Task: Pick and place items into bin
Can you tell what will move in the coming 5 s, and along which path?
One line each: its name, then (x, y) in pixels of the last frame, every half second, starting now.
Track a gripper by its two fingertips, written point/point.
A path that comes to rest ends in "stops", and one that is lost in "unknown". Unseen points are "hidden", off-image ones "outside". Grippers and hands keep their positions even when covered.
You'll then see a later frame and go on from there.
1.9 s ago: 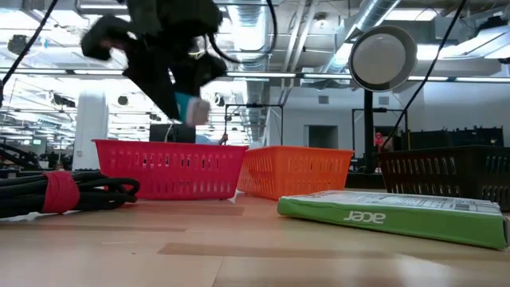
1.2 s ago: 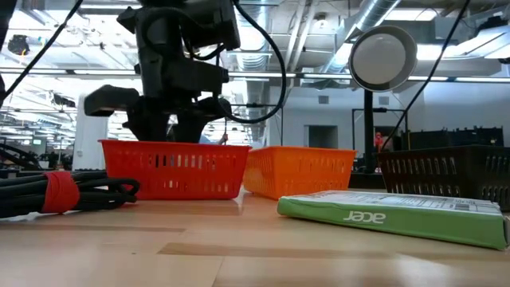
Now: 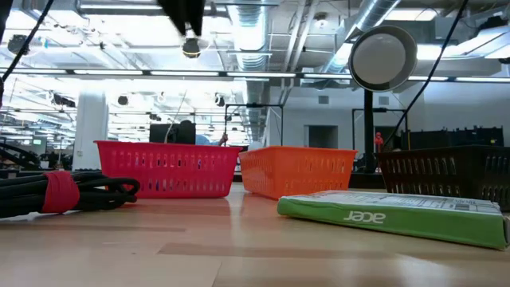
pink cable bundle: hidden hidden hidden hidden hidden hidden hidden hidden (363, 83) (320, 106) (290, 132)
robot's left gripper: (196, 37)/(182, 38) outside (91, 61)/(71, 48) (90, 71)/(70, 58) (90, 71)/(71, 58) (93, 70)/(74, 59) (93, 70)/(74, 58) (94, 69)/(74, 58) (94, 69)/(73, 58) stops
robot's right gripper: outside outside outside outside outside outside outside outside outside/(507, 29) (282, 113)/(282, 113) (268, 103)/(269, 103)

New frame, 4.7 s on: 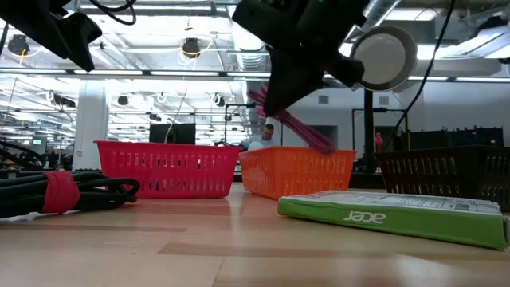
pink cable bundle: (292, 122) (289, 138) (287, 151) hidden hidden hidden hidden hidden hidden hidden hidden
black cable bundle with red strap: (53, 194) (53, 194) (53, 194) (53, 194) (53, 194) (53, 194) (53, 194) (49, 193) (45, 193) (110, 65) (249, 69)
robot's left gripper: (92, 69)/(69, 58) (93, 69)/(69, 58) (93, 69)/(69, 58) (94, 67)/(71, 56) (100, 19)/outside (61, 114)/(12, 77) (82, 143)/(72, 112) (72, 181)/(64, 163) (57, 220)/(48, 216) (129, 76)/(127, 70) (262, 67)/(263, 66)
robot's right gripper: (271, 112)/(272, 112) (271, 115)/(272, 115) (273, 165)/(279, 165) (261, 124)/(271, 128) outside/(243, 7) outside outside outside outside outside outside/(444, 9)

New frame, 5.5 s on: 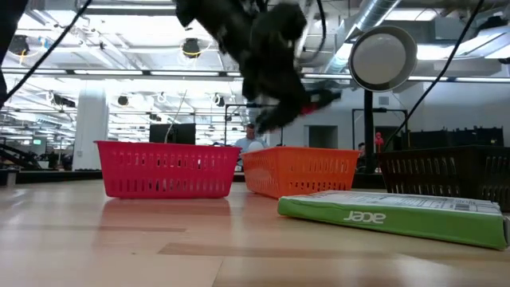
black cable bundle with red strap: (297, 110) (304, 116) (303, 128) (303, 140) (303, 150) (303, 159) (303, 166) stops
robot's left gripper: (307, 107)/(308, 105) (310, 116)/(310, 116) (294, 116)/(291, 117) (299, 154)/(297, 157) (308, 145)/(301, 154) (312, 134)/(305, 146) (268, 44)/(262, 48) outside outside (229, 87)/(229, 87) (301, 171)/(301, 171)

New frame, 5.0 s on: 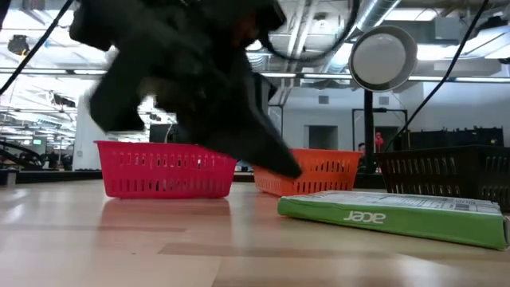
green and white Acer box: (394, 214) (394, 214) (384, 208) (379, 201) (374, 182) (360, 197) (360, 215) (373, 218) (387, 223) (399, 226) (408, 225)
robot's left gripper: (301, 171)/(301, 171) (302, 184)/(302, 184) (269, 210)/(269, 210) (253, 219)/(253, 219) (245, 223)/(245, 223) (243, 227)/(243, 227) (226, 204)/(226, 204) (264, 180)/(264, 180) (268, 188)/(268, 188) (294, 152)/(294, 152) (307, 211)/(307, 211)
robot's right gripper: outside outside outside (454, 176)/(498, 175) (453, 129)/outside (362, 140)/(415, 159) (398, 118)/(455, 150) (365, 154)/(423, 208) (422, 114)/(490, 189) (475, 29)/outside outside

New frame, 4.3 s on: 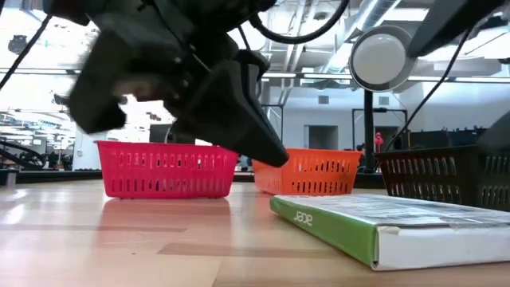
green and white Acer box: (396, 226) (404, 225) (413, 225) (419, 223) (423, 220) (427, 217) (394, 173) (400, 110) (434, 67) (463, 46) (470, 101)
robot's left gripper: (283, 163)/(283, 163) (299, 191)/(299, 191) (301, 223)/(301, 223) (304, 226)/(304, 226) (304, 226)/(304, 226) (308, 223)/(308, 223) (311, 130)/(311, 130) (252, 7)/(252, 7) outside outside outside
robot's right gripper: (452, 59)/outside outside outside outside (452, 198)/outside (427, 186)/(489, 239) (382, 184)/(401, 199) (377, 109)/(386, 118) outside (476, 60)/(470, 57) (479, 101)/(473, 97)

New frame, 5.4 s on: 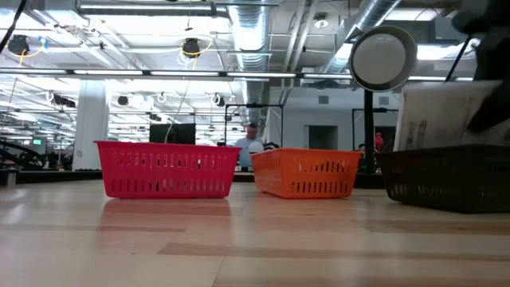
green and white Acer box: (465, 129) (462, 143) (460, 156) (458, 169) (460, 183) stops
robot's left gripper: outside (205, 0)/(205, 0) (205, 1)/(205, 1) (204, 2)/(204, 2) (202, 4)/(202, 4) outside (92, 8)/(92, 8) outside outside outside outside
robot's right gripper: (474, 127)/(467, 122) (471, 154)/(463, 148) (450, 168)/(440, 157) (480, 177)/(465, 165) (466, 117)/(453, 111) outside outside outside outside (421, 4)/(406, 22) (428, 23)/(413, 40)

